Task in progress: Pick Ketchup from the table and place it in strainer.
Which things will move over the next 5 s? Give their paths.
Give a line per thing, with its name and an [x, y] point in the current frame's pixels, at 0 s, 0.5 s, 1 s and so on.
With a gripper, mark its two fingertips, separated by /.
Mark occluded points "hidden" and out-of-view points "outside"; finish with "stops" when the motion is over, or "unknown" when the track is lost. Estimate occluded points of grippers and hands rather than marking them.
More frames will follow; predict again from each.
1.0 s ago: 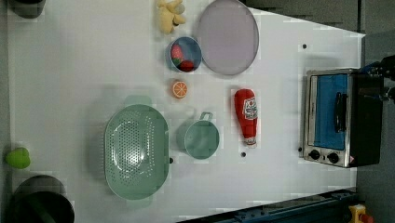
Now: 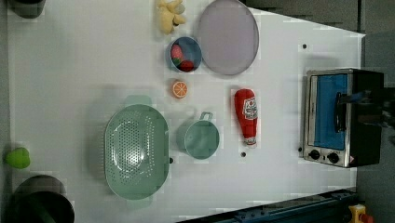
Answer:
red plush ketchup bottle: [247, 116] [247, 116] [247, 116] [247, 116] [247, 115] [253, 112] [260, 114] [251, 121] [241, 129] [191, 146] [160, 149]
black robot gripper: [341, 99]/[359, 120] [281, 117]/[289, 115] [262, 115]/[272, 116] [247, 114]/[258, 115] [235, 122]/[246, 122] [241, 120]/[250, 121] [246, 122]/[256, 123] [234, 131]/[243, 133] [222, 140]/[231, 144] [171, 154]/[180, 157] [144, 154]/[154, 155]

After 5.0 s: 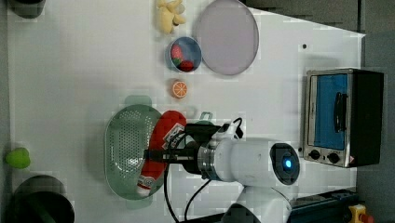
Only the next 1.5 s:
red plush ketchup bottle: [162, 150] [138, 144] stops
black robot gripper: [144, 155]/[154, 156] [138, 147]/[149, 149] [175, 136]/[184, 138] [253, 109]/[280, 126]

